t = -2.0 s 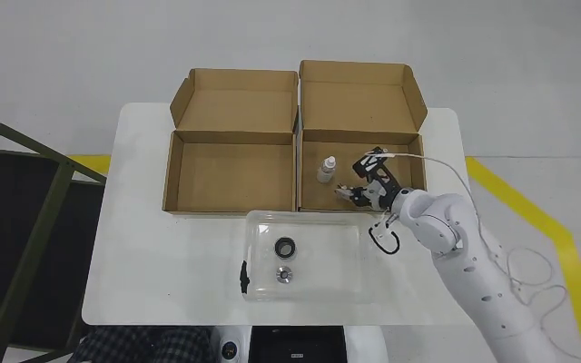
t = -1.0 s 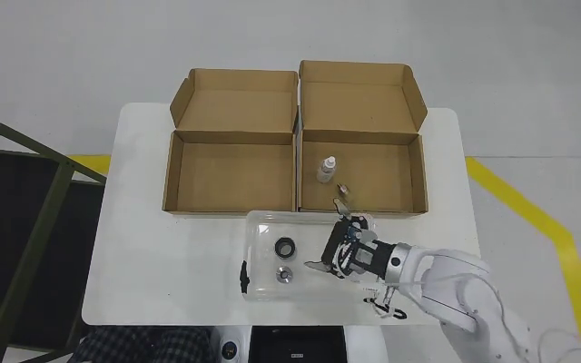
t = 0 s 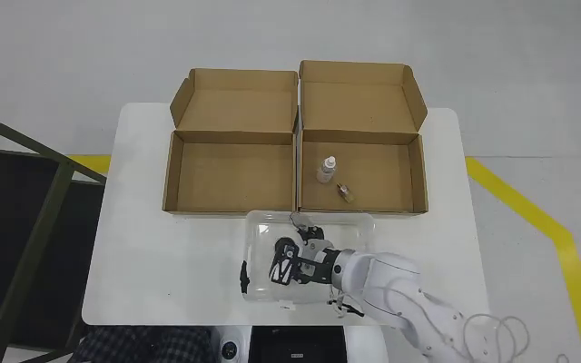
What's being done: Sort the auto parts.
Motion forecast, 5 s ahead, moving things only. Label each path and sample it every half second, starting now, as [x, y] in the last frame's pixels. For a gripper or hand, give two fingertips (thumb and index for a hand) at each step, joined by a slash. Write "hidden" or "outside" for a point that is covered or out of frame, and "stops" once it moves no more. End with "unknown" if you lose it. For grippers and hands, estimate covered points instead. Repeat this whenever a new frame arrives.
black cylindrical sleeve: [285, 248] [285, 248] [285, 248] [280, 248] [280, 245] [291, 238] [308, 227] [322, 217] [320, 214] [295, 204] [278, 191]
robot's right gripper: [277, 276]/[294, 216] [275, 269]/[287, 224] [276, 265]/[286, 227] [275, 258]/[280, 235] [273, 258]/[279, 234] [283, 254]/[290, 228] [301, 241]/[310, 212] [312, 232]/[324, 201] [312, 228]/[324, 198] [283, 221]/[293, 194] [265, 201]/[275, 177]

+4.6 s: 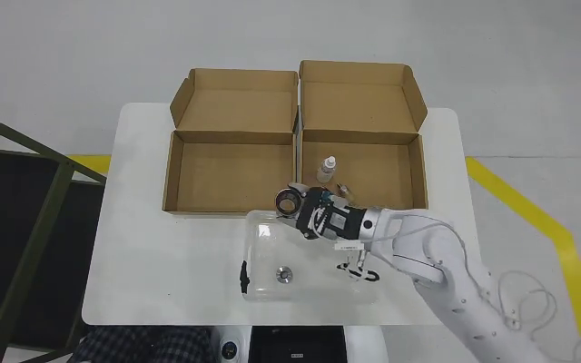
black cylindrical sleeve: [289, 201] [275, 188] [264, 179] [257, 178] [255, 179] [264, 183] [270, 186] stops
human hand: outside outside [61, 355]/[100, 340] [71, 347]/[108, 333] [76, 346]/[114, 332] [73, 358]/[94, 347] outside outside outside outside outside
robot's right gripper: [278, 217]/[288, 191] [263, 198]/[273, 174] [258, 192]/[268, 170] [260, 191]/[270, 171] [259, 194]/[269, 174] [252, 203]/[271, 161] [255, 236]/[273, 177] [267, 275]/[279, 212] [274, 284]/[280, 232] [283, 290]/[285, 239] [281, 291]/[281, 248]

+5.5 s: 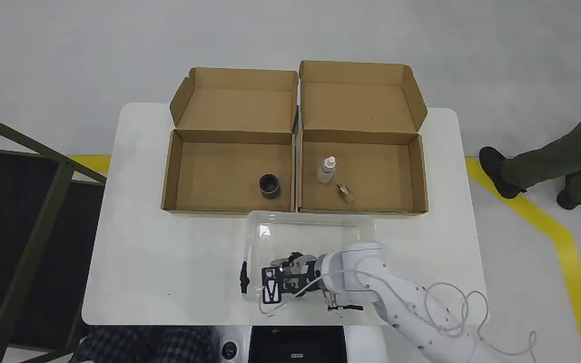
silver flanged metal part: hidden hidden [282, 259] [295, 240] [328, 214] [350, 200] [342, 197] [305, 197] [299, 188] [297, 175] hidden
robot's right gripper: [278, 288]/[277, 262] [279, 282]/[278, 263] [276, 276]/[276, 256] [282, 252]/[285, 230] [324, 220]/[330, 200] [342, 208]/[349, 187] [333, 207]/[340, 187] [289, 206]/[297, 186] [285, 202]/[293, 182] [281, 180]/[292, 163] [268, 165]/[280, 151]

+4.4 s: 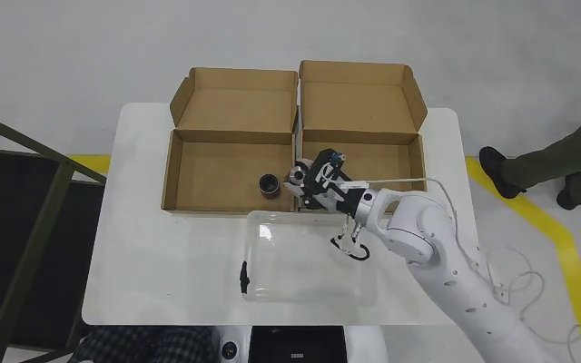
silver flanged metal part: [297, 175] hidden hidden hidden hidden hidden hidden [280, 174] stops
human hand: outside outside outside [70, 343]/[107, 329] [71, 342]/[108, 328] [61, 358]/[82, 346] outside outside outside outside outside
robot's right gripper: [284, 184]/[294, 167] [270, 167]/[281, 152] [262, 161]/[273, 148] [263, 158]/[274, 146] [260, 160]/[275, 145] [248, 160]/[265, 141] [235, 194]/[262, 151] [276, 219]/[318, 162] [341, 223]/[391, 176] [396, 236]/[454, 204] [411, 239]/[470, 211]

